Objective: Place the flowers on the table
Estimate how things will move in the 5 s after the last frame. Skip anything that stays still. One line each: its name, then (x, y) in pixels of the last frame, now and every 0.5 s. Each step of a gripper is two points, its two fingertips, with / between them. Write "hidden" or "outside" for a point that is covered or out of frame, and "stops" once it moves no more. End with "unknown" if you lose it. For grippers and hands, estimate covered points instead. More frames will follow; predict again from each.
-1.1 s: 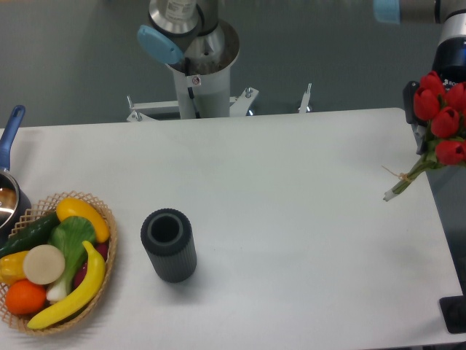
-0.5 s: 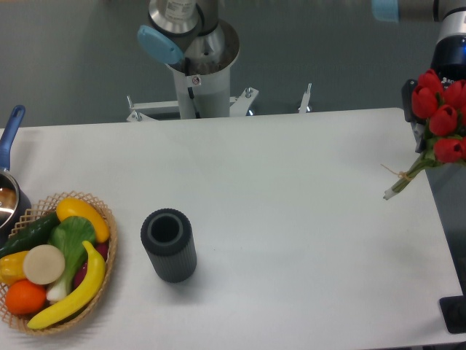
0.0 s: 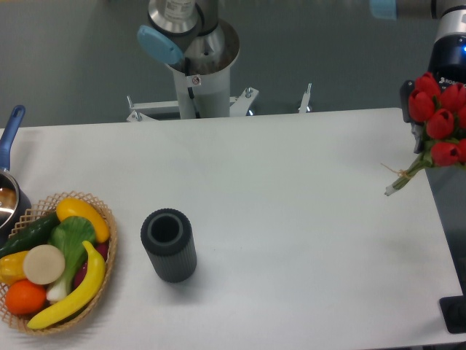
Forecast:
bouquet of red tulips: (439, 135) (428, 140) (401, 160) (364, 191) (333, 217) (315, 235) (306, 244) (299, 249) (296, 252) stops
gripper: (450, 157)/(420, 149) (436, 159)/(407, 153) (410, 171)/(385, 167) (370, 196)/(348, 191) (343, 214)/(324, 208) (324, 231)/(306, 224) (316, 240)/(299, 233) (316, 244)/(293, 233) (324, 239)/(287, 223) (374, 198)/(329, 189) (403, 145)/(357, 134)

